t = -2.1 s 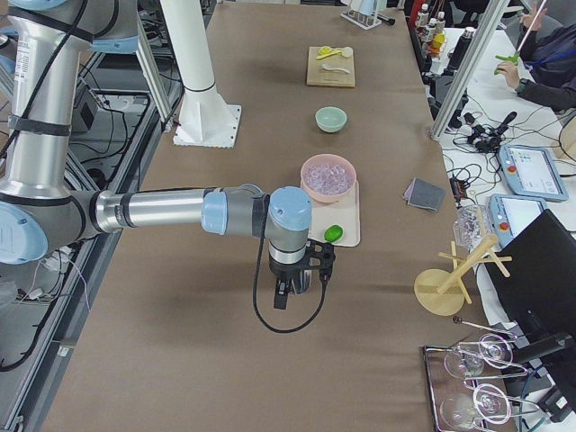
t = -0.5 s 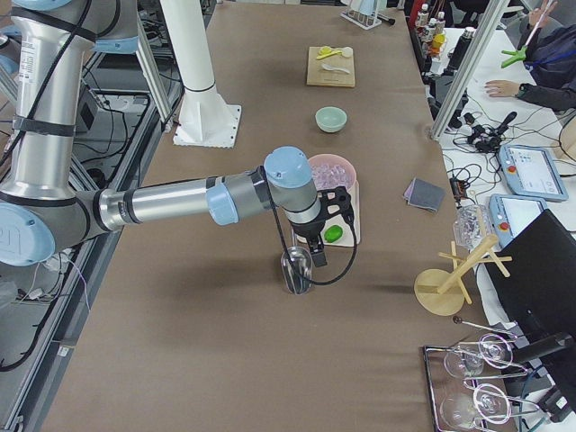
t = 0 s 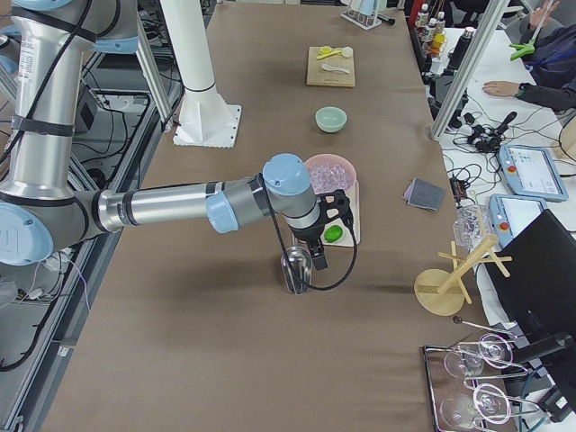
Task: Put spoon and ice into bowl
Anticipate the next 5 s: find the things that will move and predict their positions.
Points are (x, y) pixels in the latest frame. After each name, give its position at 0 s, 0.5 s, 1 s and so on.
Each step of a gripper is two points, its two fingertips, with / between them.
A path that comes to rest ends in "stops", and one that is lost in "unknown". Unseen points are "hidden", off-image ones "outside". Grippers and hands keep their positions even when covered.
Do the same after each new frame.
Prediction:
white spoon: (335, 68) (335, 68) (335, 68) (335, 68) (335, 68) (335, 68) (335, 71) (334, 77) (334, 83) (335, 93) (337, 104)
reacher stick with green claw: (535, 34) (533, 25) (531, 15) (529, 11) (528, 19) (528, 27) (532, 33) (544, 33) (556, 34) (549, 31) (532, 26)
robot's left gripper: outside outside/(341, 5) (343, 26)/(338, 31) (339, 46)/(336, 54) (339, 56)/(336, 65) (341, 65)/(339, 71) (340, 68)/(340, 71) (341, 67)/(341, 69) (344, 75)/(345, 76) (342, 91)/(343, 92) (340, 105)/(341, 105)
robot's right gripper: (315, 235)/(323, 264) (325, 218)/(335, 246) (337, 177)/(341, 202) (335, 165)/(335, 186) (332, 164)/(332, 184) (332, 164)/(332, 184) (332, 164)/(332, 184) (332, 164)/(332, 184) (333, 161)/(333, 180) (338, 155)/(335, 174) (337, 153)/(333, 171)

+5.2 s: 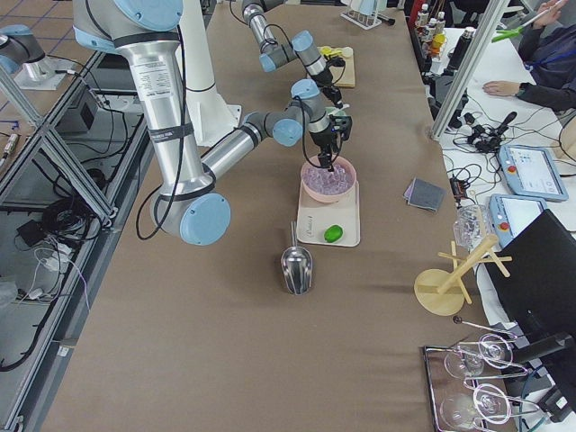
reacher stick with green claw: (525, 24) (558, 37) (544, 19) (538, 11) (560, 32) (558, 28) (545, 14) (540, 9) (553, 27) (563, 41) (550, 31)
robot's left gripper: (339, 106)/(341, 107) (329, 89)/(333, 94) (335, 60)/(334, 66) stops
robot's right gripper: (336, 153)/(332, 171) (336, 155)/(332, 172) (335, 163)/(332, 177) (332, 168)/(330, 180) (331, 172)/(328, 182) (325, 179)/(324, 189) (321, 180)/(320, 189) (319, 177)/(318, 186) (318, 181)/(317, 190) stops

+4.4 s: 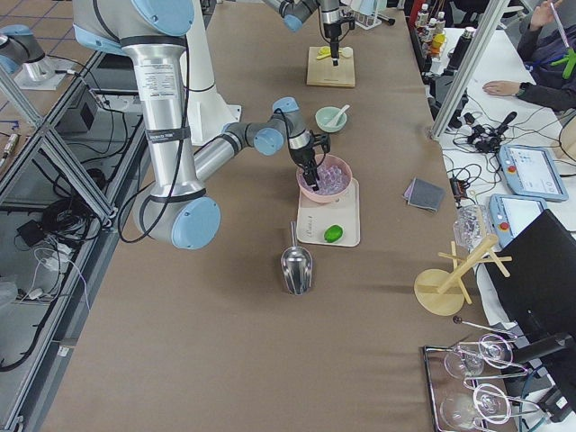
clear ice cube: (314, 187) (314, 187) (314, 187) (314, 187) (320, 183) (326, 167) (332, 146) (336, 128) (332, 120) (326, 119) (325, 120)
reacher stick with green claw: (565, 42) (552, 33) (540, 23) (528, 15) (543, 40) (541, 37) (532, 24) (525, 19) (526, 35) (547, 46) (542, 40)
robot's left gripper: (337, 59)/(336, 65) (337, 59)/(336, 65) (337, 59)/(336, 66) (337, 59)/(336, 66) (337, 59)/(336, 66) (339, 54)/(337, 60) (351, 27)/(346, 36) (355, 3)/(349, 12) outside/(342, 4) stops
robot's right gripper: (317, 181)/(316, 190) (316, 181)/(315, 189) (315, 182)/(315, 189) (314, 183)/(313, 188) (320, 180)/(320, 183) (331, 159)/(332, 163) (337, 135)/(337, 139) (336, 123)/(336, 127) (332, 116)/(332, 120) (326, 115)/(326, 119) (323, 110)/(322, 121)

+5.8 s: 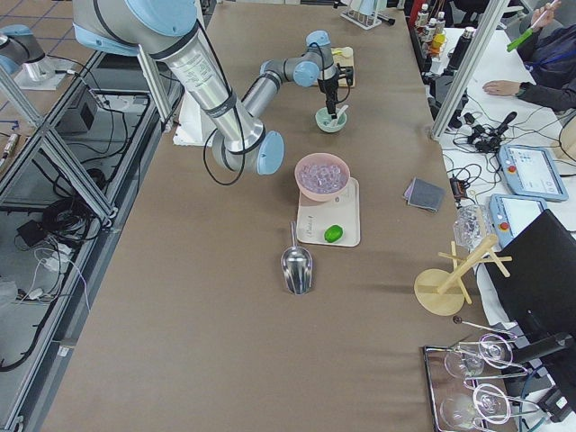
reacher stick with green claw: (531, 28) (535, 32) (539, 36) (539, 39) (535, 41) stops
robot's left gripper: (333, 1)/(333, 6) outside/(334, 1) outside/(326, 3) outside/(325, 5) outside/(327, 4) outside/(327, 3) outside/(328, 2) outside stops
robot's right gripper: (338, 106)/(337, 120) (352, 122)/(353, 138) (361, 159)/(368, 177) (355, 204)/(366, 226) (322, 252)/(332, 280) (282, 285)/(284, 317) (271, 299)/(273, 333) (276, 296)/(279, 329) stops

